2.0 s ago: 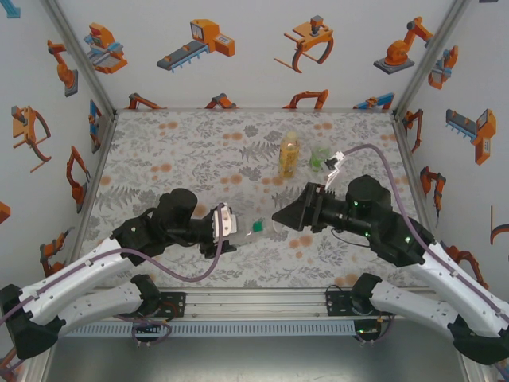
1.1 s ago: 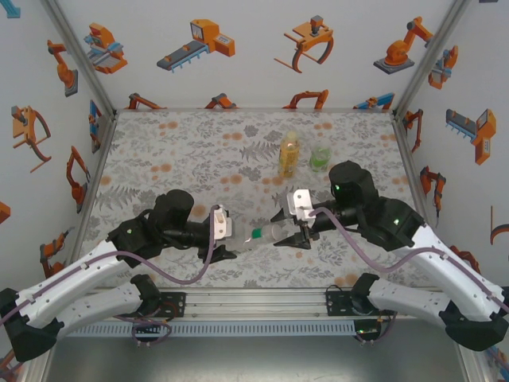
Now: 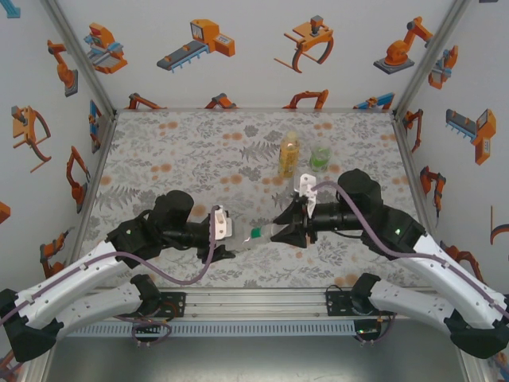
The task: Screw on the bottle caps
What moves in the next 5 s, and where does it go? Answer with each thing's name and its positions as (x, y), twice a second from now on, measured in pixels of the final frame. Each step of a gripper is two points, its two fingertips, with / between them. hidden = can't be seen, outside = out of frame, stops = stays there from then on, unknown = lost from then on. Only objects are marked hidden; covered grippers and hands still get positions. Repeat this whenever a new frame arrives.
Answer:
clear bottle with white cap: (246, 237) (245, 230) (245, 231) (246, 232) (246, 236) (245, 237) (244, 237) (245, 235) (245, 233) (253, 208) (259, 182)
robot's left gripper: (240, 231)/(241, 251) (239, 224)/(241, 243) (239, 221)/(242, 240) (242, 227)/(243, 246) (241, 231)/(241, 250) (241, 231)/(241, 251) (240, 233)/(240, 252) (239, 233)/(240, 252) (231, 224)/(234, 254) (216, 222)/(225, 252) (207, 217)/(221, 244)
robot's right gripper: (269, 227)/(270, 214) (278, 207)/(285, 212) (281, 203)/(287, 209) (275, 206)/(283, 197) (271, 236)/(269, 210) (269, 236)/(266, 216) (267, 233)/(266, 217) (266, 228)/(268, 213) (262, 220)/(266, 207) (253, 183)/(262, 175) (253, 146)/(264, 143)

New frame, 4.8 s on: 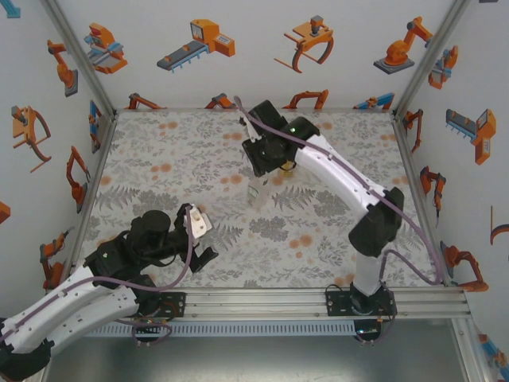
clear bottle with white cap: (258, 189) (261, 171) (260, 165) (259, 163) stops
robot's left gripper: (209, 219)/(223, 246) (205, 217)/(220, 243) (205, 217)/(221, 243) (206, 217)/(221, 243) (206, 217)/(221, 243) (205, 217)/(221, 243) (200, 212)/(220, 237) (176, 196)/(204, 209) (150, 194)/(179, 196) (152, 188)/(179, 189) (150, 181)/(176, 180)
robot's right gripper: (252, 161)/(262, 156) (255, 138)/(265, 135) (253, 132)/(264, 129) (252, 133)/(263, 129) (250, 133)/(265, 128) (253, 126)/(270, 121) (279, 137)/(310, 125) (328, 168)/(361, 162) (349, 192)/(379, 193) (350, 179)/(378, 183) (347, 175)/(373, 179)

